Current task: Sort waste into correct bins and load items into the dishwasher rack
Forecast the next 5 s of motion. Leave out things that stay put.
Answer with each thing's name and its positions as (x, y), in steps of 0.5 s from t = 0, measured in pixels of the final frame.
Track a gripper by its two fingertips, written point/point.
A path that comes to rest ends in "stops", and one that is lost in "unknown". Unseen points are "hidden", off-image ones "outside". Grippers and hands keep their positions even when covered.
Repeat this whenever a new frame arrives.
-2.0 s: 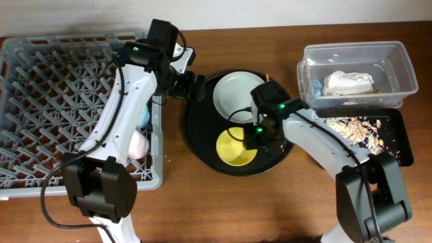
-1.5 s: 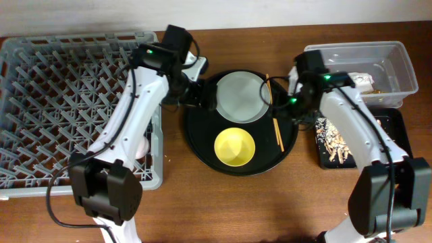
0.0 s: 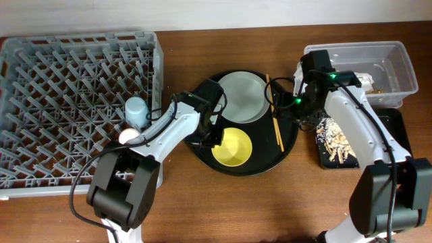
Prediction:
yellow bowl: (232, 146) (209, 85) (152, 58) (114, 48) (119, 51) (126, 55) (134, 58) (140, 67) stops
robot's left gripper: (212, 144)/(214, 144) (193, 94)/(193, 94) (109, 33)/(109, 33) (110, 47)/(110, 47) (111, 51)/(111, 51) (120, 53)/(120, 53) (128, 52)/(140, 55) (153, 53)/(179, 63) (213, 81)/(228, 81) (211, 91)/(220, 90) (216, 100)/(216, 100)
robot's right gripper: (274, 115)/(292, 119) (273, 112)/(291, 116) (272, 107)/(290, 111) stops

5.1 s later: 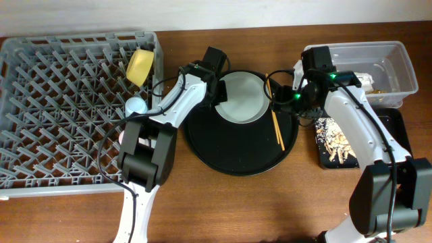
pale grey plate: (242, 97) (188, 62) (149, 36) hidden (94, 56) (95, 58) (103, 62) stops
robot's left gripper: (216, 100)/(216, 100) (192, 55)/(192, 55) (66, 34)/(66, 34) (62, 39)/(62, 39) (70, 42)/(70, 42) (72, 45)/(72, 45) (60, 42)/(92, 52) (112, 26)/(153, 34) (216, 75)/(249, 80) (255, 98)/(285, 105) (268, 108)/(279, 111)
robot's right gripper: (271, 106)/(291, 110) (271, 106)/(291, 110) (271, 106)/(291, 110) (271, 104)/(291, 107) (272, 104)/(291, 108) (272, 104)/(291, 108) (272, 105)/(293, 108) (275, 105)/(300, 110) (324, 97)/(351, 109) (342, 104)/(368, 118) (342, 104)/(368, 119)

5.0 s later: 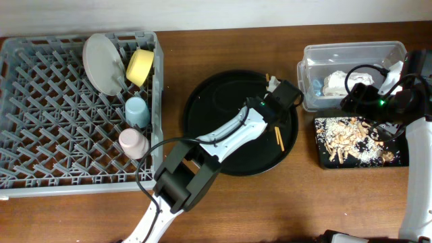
wooden chopstick: (273, 109) (273, 109) (280, 109) (277, 110) (254, 110) (240, 109) (235, 108) (234, 108) (234, 108) (214, 88) (177, 66)
robot's left gripper: (268, 108)/(279, 111) (276, 110)/(276, 110) (263, 108)/(279, 113) (264, 102)/(280, 108) (272, 98)/(286, 104) (242, 88)/(254, 90) (231, 99)/(238, 99) (231, 103)/(237, 104) (235, 105)/(235, 105) (238, 89)/(238, 89) (177, 52)/(177, 52)

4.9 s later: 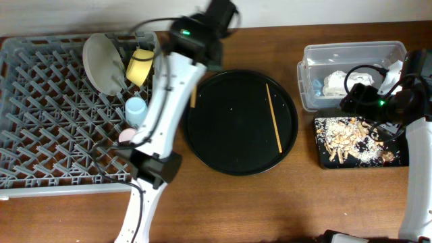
wooden chopstick: (196, 70) (142, 79) (104, 109) (110, 127) (119, 138) stops
robot's left gripper: (197, 59)/(197, 59) (125, 54)/(125, 54) (99, 115)/(99, 115) (96, 119)/(109, 117) (97, 118)/(113, 116) (168, 62)/(193, 65) (262, 98)/(280, 104) (270, 110)/(283, 114) (270, 120)/(280, 124) (276, 120)/(276, 120) (269, 122)/(280, 125)

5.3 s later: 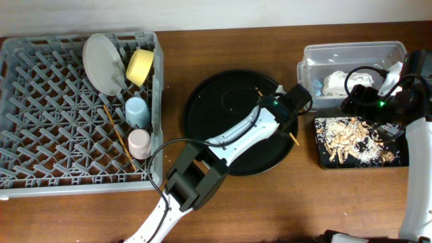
wooden chopstick: (277, 117) (277, 117) (277, 117) (277, 117) (263, 123) (260, 126) (259, 126) (234, 95) (186, 78) (130, 90) (102, 109)
robot's left gripper: (269, 121)/(281, 125) (256, 111)/(275, 114) (269, 106)/(287, 104) (268, 111)/(283, 109) (257, 117)/(271, 118) (254, 122)/(263, 123) (260, 122)/(260, 123) (251, 91)/(251, 91) (205, 57)/(205, 57) (118, 88)/(118, 88) (106, 102)/(106, 102)

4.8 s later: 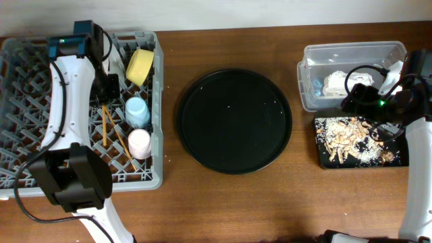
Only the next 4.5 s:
wooden chopstick: (103, 110) (101, 109) (107, 124) (111, 131) stops
robot's left gripper: (105, 104)/(105, 104) (99, 101)/(106, 101) (93, 99)/(121, 99) (86, 75)/(125, 73) (84, 73)/(123, 71) stops
robot's right gripper: (342, 104)/(370, 119) (342, 105)/(370, 119) (342, 104)/(371, 119) (348, 106)/(382, 119) (368, 152)/(419, 164) (362, 131)/(411, 138) (316, 136)/(354, 135) (310, 146)/(344, 147) stops

